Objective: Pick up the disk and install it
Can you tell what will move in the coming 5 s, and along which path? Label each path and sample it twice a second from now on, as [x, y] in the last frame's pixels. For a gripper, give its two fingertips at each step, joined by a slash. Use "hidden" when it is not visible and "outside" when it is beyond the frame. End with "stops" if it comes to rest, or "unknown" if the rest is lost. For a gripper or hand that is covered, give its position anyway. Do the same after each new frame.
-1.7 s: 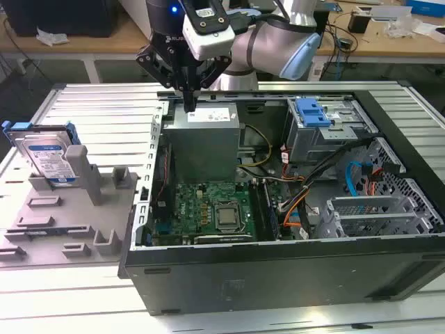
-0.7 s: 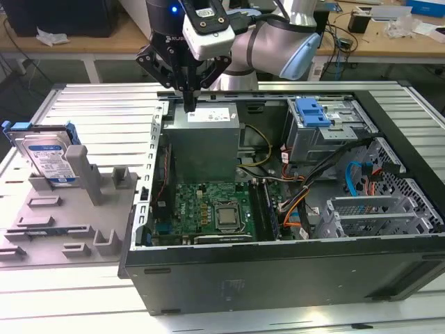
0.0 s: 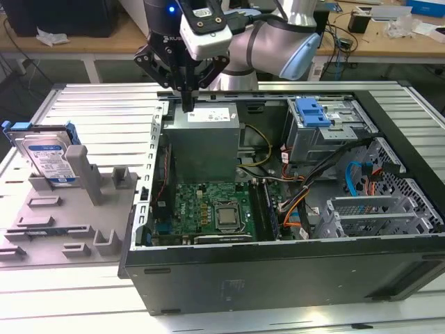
gripper: [188, 111]/[188, 111] [177, 111]/[176, 111] [166, 111]/[166, 111] [157, 112]/[157, 112] [149, 111]/[149, 111] [138, 111]/[138, 111] [128, 112]/[127, 112] [117, 112]/[116, 112] [104, 113]/[104, 113] [95, 113]/[94, 113] [83, 113]/[83, 113]

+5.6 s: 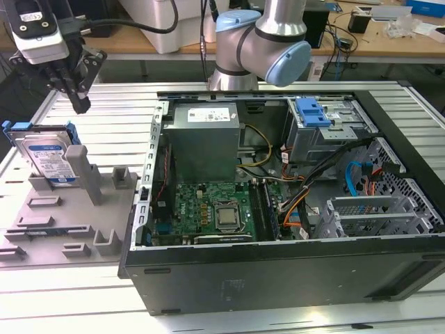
gripper: [82, 113]/[82, 113] [74, 113]/[73, 113] [65, 111]/[65, 111] [55, 110]/[55, 110] [44, 109]/[43, 109] [35, 108]/[34, 108] [26, 107]/[25, 107] [22, 106]/[22, 106] stops

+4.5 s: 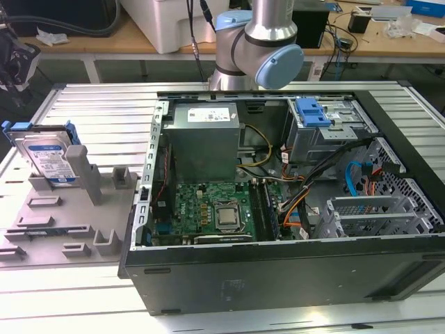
gripper: [22, 106]/[22, 106] [22, 106]/[22, 106] [21, 106]/[21, 106] [19, 107]/[18, 107] [23, 107]/[12, 107] [26, 107]/[9, 107] [28, 106]/[6, 107] [28, 106]/[5, 107] [28, 105]/[4, 109] stops

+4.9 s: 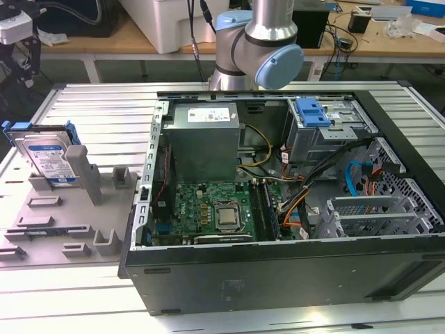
gripper: [27, 104]/[3, 111] [26, 104]/[3, 112] [25, 104]/[4, 113] [25, 104]/[4, 114] [23, 105]/[5, 115] [23, 105]/[6, 116] [22, 105]/[6, 116] [21, 105]/[7, 117] [20, 105]/[9, 117] stops

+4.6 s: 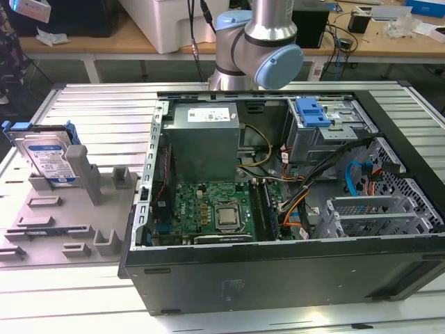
gripper: [19, 106]/[11, 118] [18, 107]/[10, 118] [14, 106]/[6, 118] [16, 108]/[8, 120] [18, 110]/[10, 122] [19, 113]/[12, 125] [19, 116]/[12, 127] [19, 116]/[12, 128] [19, 118]/[12, 130] stops

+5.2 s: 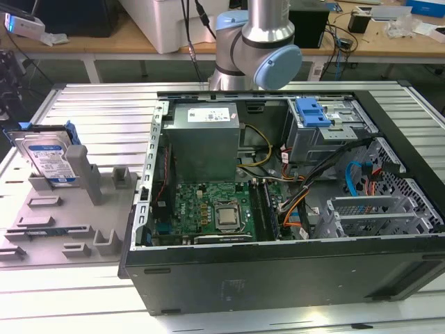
gripper: [19, 121]/[12, 134] [19, 121]/[12, 134] [21, 122]/[13, 134] [22, 124]/[14, 136] [23, 125]/[15, 137] [24, 125]/[16, 138] [24, 126]/[17, 138] [25, 127]/[17, 139] [25, 128]/[17, 140] [26, 129]/[18, 141] [27, 131]/[19, 143]

